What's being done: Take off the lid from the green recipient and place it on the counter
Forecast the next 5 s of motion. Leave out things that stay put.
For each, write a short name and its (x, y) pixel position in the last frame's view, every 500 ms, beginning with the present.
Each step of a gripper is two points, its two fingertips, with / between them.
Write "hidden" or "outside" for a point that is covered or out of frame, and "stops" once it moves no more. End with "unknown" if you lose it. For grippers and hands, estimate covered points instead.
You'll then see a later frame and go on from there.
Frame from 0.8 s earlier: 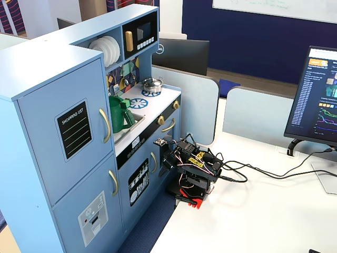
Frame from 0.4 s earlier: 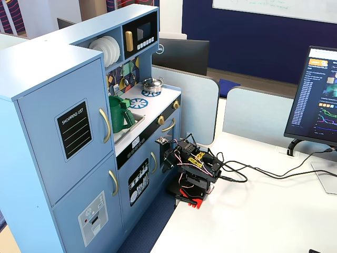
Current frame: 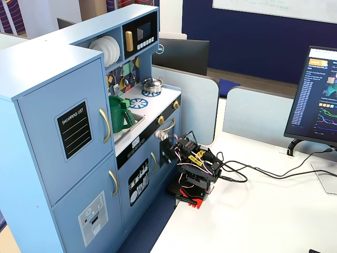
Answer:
green lid: (115, 103) (115, 103) (115, 103) (115, 103) (114, 101) (123, 91) (136, 87) (140, 97) (144, 105) stops
black robot gripper: (159, 167)/(161, 167) (145, 146)/(149, 143) (131, 126)/(137, 119) (120, 109)/(127, 101) (119, 104)/(125, 99) (130, 95)/(135, 90) (142, 91)/(147, 85) (146, 100)/(152, 95) (149, 107)/(155, 104) (146, 109)/(156, 105) (146, 114)/(158, 110)

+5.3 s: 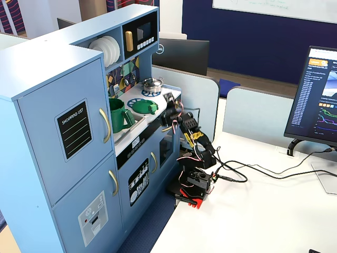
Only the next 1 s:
black robot gripper: (152, 123)/(161, 118) (150, 165)/(155, 164) (158, 174)/(160, 174)

